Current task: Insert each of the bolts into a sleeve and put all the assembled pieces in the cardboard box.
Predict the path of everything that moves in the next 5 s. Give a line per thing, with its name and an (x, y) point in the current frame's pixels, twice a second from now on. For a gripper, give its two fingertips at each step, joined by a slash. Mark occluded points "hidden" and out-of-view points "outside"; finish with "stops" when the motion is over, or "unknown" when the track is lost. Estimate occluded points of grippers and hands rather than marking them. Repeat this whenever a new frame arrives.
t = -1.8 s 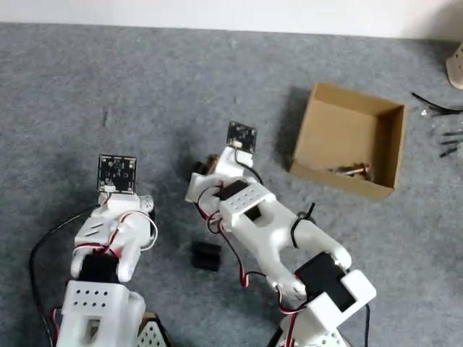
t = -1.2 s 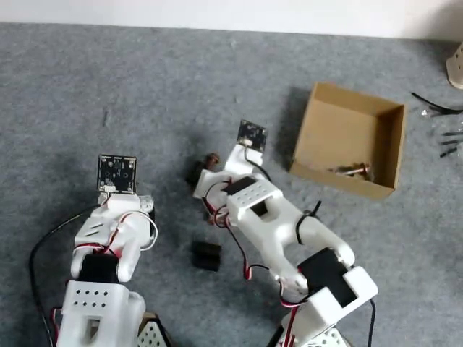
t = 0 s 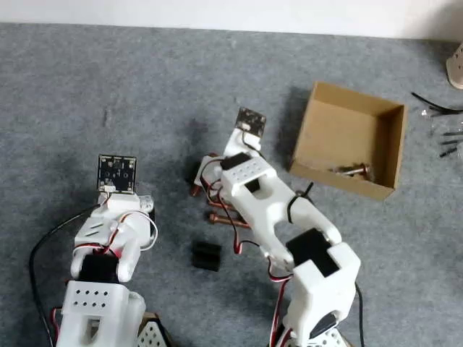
black sleeve: hidden hidden (254, 161) (268, 168) (278, 164) stops
left gripper: (129, 198)/(135, 198) (132, 198)/(138, 198) (135, 198)/(141, 199) (170, 177)/(176, 179) (197, 159)/(210, 165) (199, 164)/(215, 171) (200, 165)/(216, 172) (201, 164)/(215, 171) (202, 165)/(213, 171) (202, 165)/(212, 170) (189, 157)/(198, 161)
right gripper: (225, 179)/(238, 183) (236, 170)/(249, 174) (247, 162)/(260, 166) (261, 169)/(276, 171) (271, 163)/(285, 165) stops

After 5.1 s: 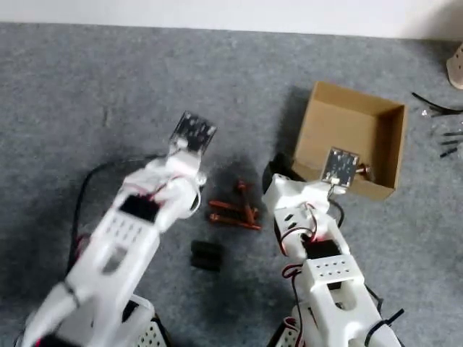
copper bolt: hidden hidden hidden (194, 154) (176, 141) (192, 152) (194, 156) (205, 165) (216, 176) (225, 185) (234, 184)
black sleeve: (278, 164) (279, 160) (279, 156) (266, 159) (232, 173) (222, 184) (216, 187) (218, 187) (220, 187) (223, 185) (231, 180)
left gripper: (185, 155)/(195, 159) (189, 153)/(201, 158) (193, 151)/(208, 156) (184, 145)/(201, 148) (157, 132)/(174, 129) (176, 140)/(191, 138) (178, 142)/(193, 141) (189, 151)/(206, 151) (190, 154)/(211, 154) (178, 151)/(207, 148) (166, 150)/(187, 146)
right gripper: (271, 163)/(285, 165) (271, 159)/(286, 160) (271, 156)/(287, 156) (258, 160)/(274, 158) (225, 177)/(239, 171) (215, 188)/(229, 180) (210, 191)/(222, 181) (212, 189)/(224, 179) (214, 188)/(226, 178) (216, 186)/(229, 177) (224, 181)/(238, 172)

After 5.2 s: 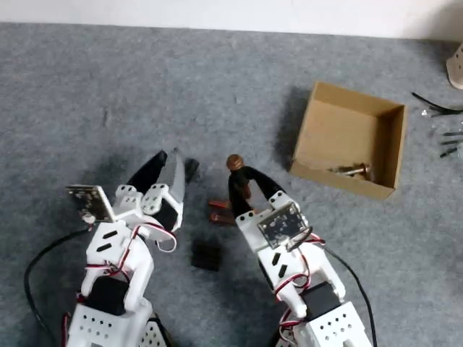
copper bolt: (241, 179) (287, 160) (304, 139) (344, 120) hidden (343, 162) stops
black sleeve: (239, 176) (287, 158) (303, 140) (344, 119) hidden (347, 159) stops
left gripper: (163, 153)/(176, 150) (145, 157)/(150, 157) (145, 158)/(149, 158) (145, 158)/(149, 158) (145, 158)/(149, 158) (145, 158)/(149, 158) (138, 157)/(141, 157) (124, 156)/(129, 156) (111, 155)/(116, 155) stops
right gripper: (231, 176)/(246, 168) (279, 155)/(295, 153) (295, 141)/(312, 141) (337, 121)/(351, 126) (335, 133)/(355, 139) (273, 160)/(292, 165) (227, 176)/(244, 179) (217, 178)/(236, 179) (208, 179)/(227, 180) (189, 173)/(209, 174) (181, 169)/(199, 172)

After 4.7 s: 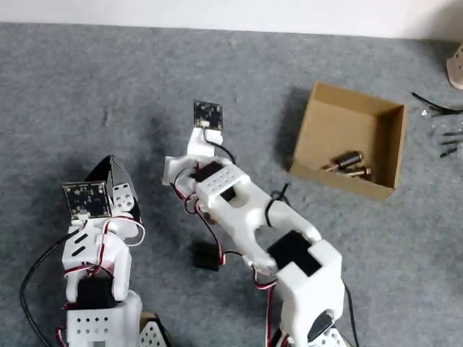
black sleeve: hidden hidden hidden hidden hidden (276, 181) (290, 189) (292, 180) (292, 179) (292, 179) (296, 177)
left gripper: (109, 156)/(113, 155) (109, 156)/(113, 155) (109, 156)/(113, 155) (109, 155)/(113, 155) (109, 155)/(113, 155) (126, 160)/(131, 161) (171, 170)/(178, 173) (218, 179)/(227, 182) (228, 185)/(241, 187) (229, 187)/(247, 189) (230, 191)/(250, 193)
right gripper: (182, 170)/(201, 172) (180, 168)/(198, 172) (201, 167)/(215, 170) (216, 166)/(230, 169) (248, 168)/(262, 170) (270, 180)/(284, 181) (282, 187)/(298, 189) (284, 177)/(300, 177) (284, 175)/(300, 175) stops

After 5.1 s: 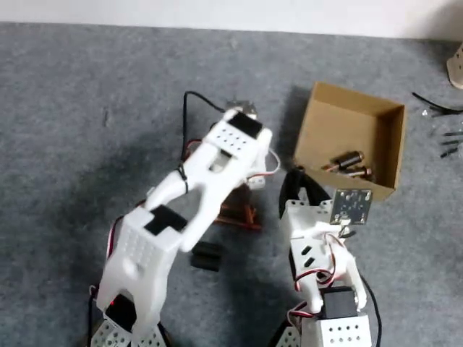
black sleeve: (297, 177) (297, 177) (297, 177) (297, 177) (297, 177) (297, 177) (297, 177) (277, 176) (260, 181) (252, 179) (244, 182)
copper bolt: (245, 202) (245, 202) (245, 202) (245, 202) (239, 202) (237, 200) (229, 194) (229, 169) (216, 158) (213, 148) (222, 155)
left gripper: (231, 192)/(250, 194) (232, 192)/(252, 194) (233, 192)/(252, 194) (235, 193)/(251, 195) (235, 194)/(245, 196) (233, 190)/(242, 192) (225, 182)/(235, 184) (224, 164)/(236, 166) (211, 147)/(225, 146) (203, 139)/(220, 135) (212, 145)/(228, 142)
right gripper: (289, 174)/(305, 174) (289, 174)/(305, 174) (289, 174)/(305, 174) (289, 174)/(305, 174) (289, 174)/(305, 174) (289, 174)/(305, 174) (289, 174)/(305, 174) (269, 175)/(285, 173) (253, 180)/(268, 176) (244, 179)/(259, 173) (236, 182)/(251, 175)

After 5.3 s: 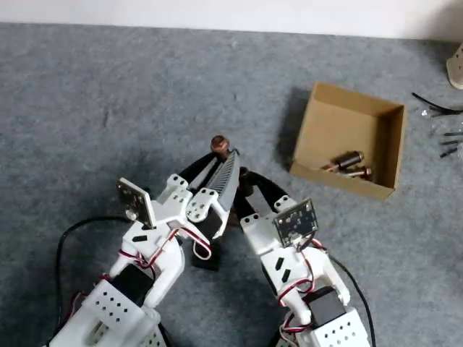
black sleeve: (244, 181) (237, 184) (237, 184) (238, 184) (239, 183) (239, 183) (238, 184) (246, 184) (255, 180) (277, 173) (293, 173)
copper bolt: (229, 161) (220, 153) (219, 153) (220, 147) (221, 152) (231, 153) (233, 169) (248, 187) (257, 182) (278, 175) (293, 173)
left gripper: (218, 152)/(236, 150) (211, 142)/(226, 138) (210, 141)/(225, 137) (213, 134)/(227, 131) (212, 141)/(227, 137) (222, 144)/(237, 140) (223, 160)/(239, 156) (229, 164)/(263, 171) (214, 150)/(252, 160) (172, 156)/(180, 157) (164, 169)/(169, 172)
right gripper: (236, 181)/(251, 174) (229, 185)/(244, 176) (229, 186)/(244, 177) (230, 185)/(244, 177) (231, 184)/(246, 176) (231, 184)/(246, 176) (230, 186)/(245, 178) (239, 184)/(255, 177) (248, 178)/(264, 172) (269, 168)/(285, 165) (285, 168)/(302, 167)

